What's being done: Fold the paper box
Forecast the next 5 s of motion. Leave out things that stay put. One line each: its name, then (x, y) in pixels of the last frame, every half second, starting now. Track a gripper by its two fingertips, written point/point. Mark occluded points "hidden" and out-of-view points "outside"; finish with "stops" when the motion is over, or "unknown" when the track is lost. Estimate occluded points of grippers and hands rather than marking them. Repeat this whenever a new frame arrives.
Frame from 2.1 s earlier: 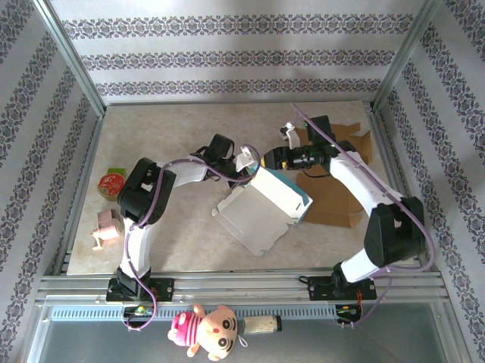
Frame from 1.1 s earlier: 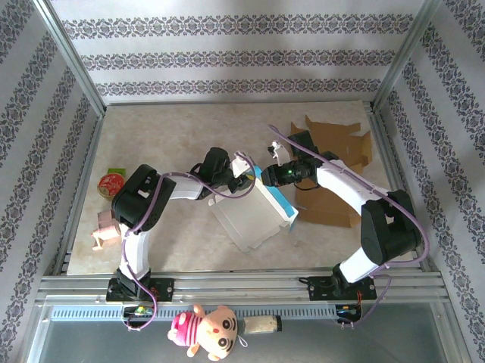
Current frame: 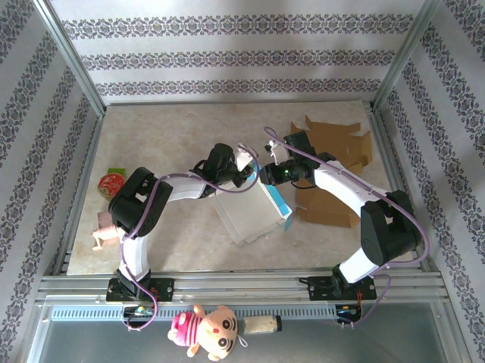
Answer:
blue and white paper box: (252, 201) (256, 192) (260, 183) (262, 178) stops
robot's left gripper: (251, 165)/(252, 167) (252, 164)/(252, 164) (225, 152)/(225, 152) (221, 166)/(231, 167) (217, 137)/(227, 135) (224, 148)/(236, 143) (230, 151)/(236, 148) stops
robot's right gripper: (260, 178)/(265, 176) (259, 177)/(267, 175) (288, 142)/(301, 147) (283, 148)/(297, 154) (280, 136)/(293, 142) (279, 141)/(289, 146) (278, 151)/(285, 154) (282, 164)/(294, 169) (277, 171)/(289, 175) (280, 163)/(293, 168) (275, 162)/(283, 166)

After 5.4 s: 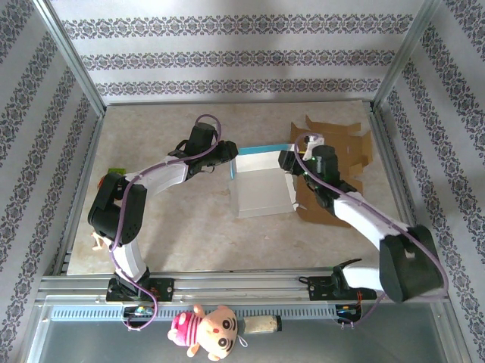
robot's left gripper: (230, 153)/(236, 151) (230, 152)/(236, 150) (230, 152)/(236, 150) (231, 151)/(238, 149) (235, 153)/(241, 151) (235, 152)/(241, 151) (239, 150)/(245, 149) stops
robot's right gripper: (283, 153)/(299, 154) (290, 153)/(302, 153) (295, 156)/(297, 156) (289, 156)/(290, 157) (281, 167)/(287, 169) (298, 143)/(313, 140) (304, 158)/(314, 150) (296, 162)/(302, 153) (297, 169)/(304, 159) (298, 175)/(304, 166) (291, 178)/(295, 169)

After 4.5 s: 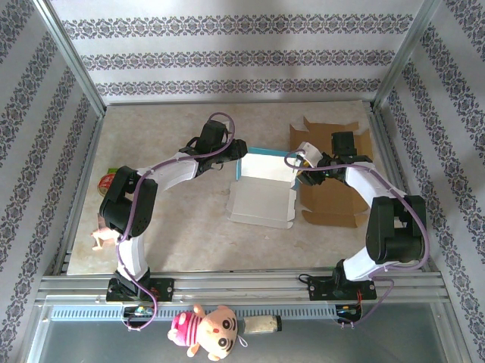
blue and white paper box: (264, 186) (263, 187) (265, 185) (271, 186) (274, 186) (275, 184) (275, 181) (272, 185) (271, 185) (269, 185) (265, 184)
robot's left gripper: (239, 150)/(245, 149) (239, 150)/(245, 149) (238, 151)/(244, 150) (239, 153)/(245, 152) (239, 155)/(245, 154) (217, 153)/(235, 151) (172, 155)/(191, 151) (170, 176)/(189, 172) (216, 165)/(231, 168) (238, 153)/(251, 164) (248, 153)/(253, 160)
robot's right gripper: (298, 175)/(305, 166) (291, 178)/(295, 169) (288, 172)/(294, 164) (290, 170)/(296, 163) (293, 164)/(295, 162) (284, 159)/(284, 158) (246, 168)/(245, 166) (243, 181)/(236, 174) (286, 159)/(307, 151) (297, 177)/(312, 178) (295, 173)/(299, 172)

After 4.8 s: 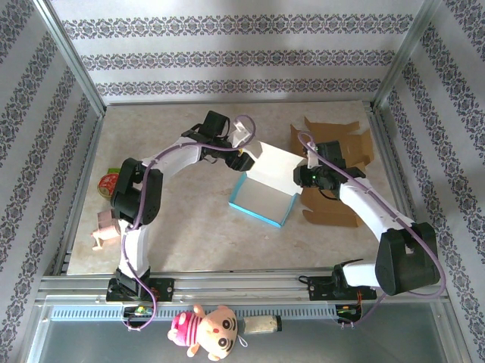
blue and white paper box: (268, 185) (260, 182) (253, 179) (247, 176) (248, 176) (248, 175) (246, 175) (244, 173) (241, 170) (237, 166) (236, 163)
robot's left gripper: (245, 153)/(253, 164) (239, 155)/(242, 159) (216, 152)/(227, 157) (212, 174)/(223, 173) (206, 186)/(217, 183) (200, 163)/(215, 163) (207, 160)/(218, 161) (211, 165)/(216, 165) (192, 152)/(207, 153) (193, 145)/(209, 149) (209, 137)/(211, 137)
robot's right gripper: (296, 175)/(302, 175) (290, 164)/(291, 163) (271, 148)/(276, 145) (281, 157)/(295, 156) (278, 167)/(293, 165) (271, 143)/(281, 141) (270, 142)/(274, 140) (268, 148)/(270, 148) (268, 145)/(269, 144) stops

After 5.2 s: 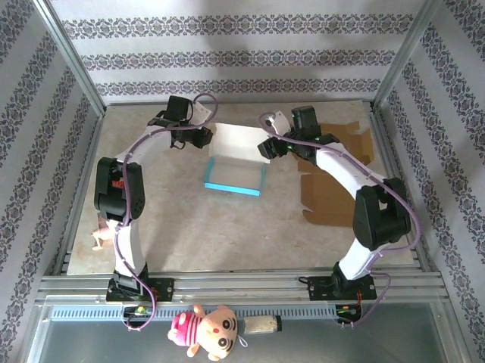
blue and white paper box: (236, 161) (240, 162) (243, 165) (243, 163) (240, 162) (238, 166) (239, 167) (243, 169) stops
robot's left gripper: (211, 138)/(211, 138) (213, 142)/(213, 142) (215, 143)/(215, 143) (209, 143)/(219, 151) (206, 145)/(217, 154) (209, 146)/(213, 149) (212, 149)/(213, 150) (215, 151)/(216, 151) (215, 151)/(216, 151) (217, 152)/(218, 153) (217, 154)/(218, 155)
robot's right gripper: (261, 146)/(273, 137) (249, 138)/(254, 116) (250, 136)/(250, 134) (250, 141)/(250, 140) (246, 141)/(246, 140) (244, 145)/(244, 142) (239, 156)/(246, 137) (281, 133)/(302, 135) (268, 156)/(288, 153) (262, 163)/(274, 159) (266, 160)/(287, 152)

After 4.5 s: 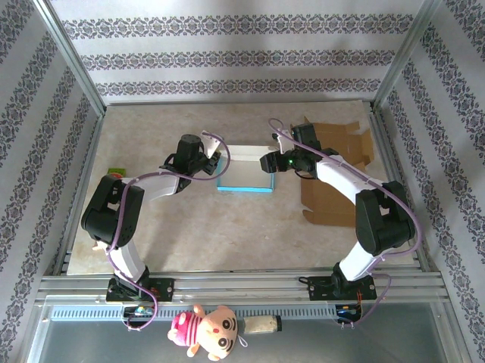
robot's left gripper: (217, 152)/(218, 152) (217, 154)/(218, 155) (217, 154)/(218, 155) (219, 156)/(220, 156) (219, 156)/(222, 157) (220, 155)/(222, 155) (221, 156)/(224, 156) (222, 159)/(225, 159) (228, 177)/(231, 176) (227, 181)/(234, 181) (224, 182)/(231, 182)
robot's right gripper: (262, 163)/(275, 159) (266, 160)/(287, 152) (267, 158)/(277, 154) (268, 157)/(275, 156) (269, 154)/(274, 153) (269, 151)/(274, 151) (269, 153)/(274, 153) (269, 157)/(274, 157) (264, 174)/(270, 173) (261, 174)/(272, 172) (260, 175)/(272, 172)

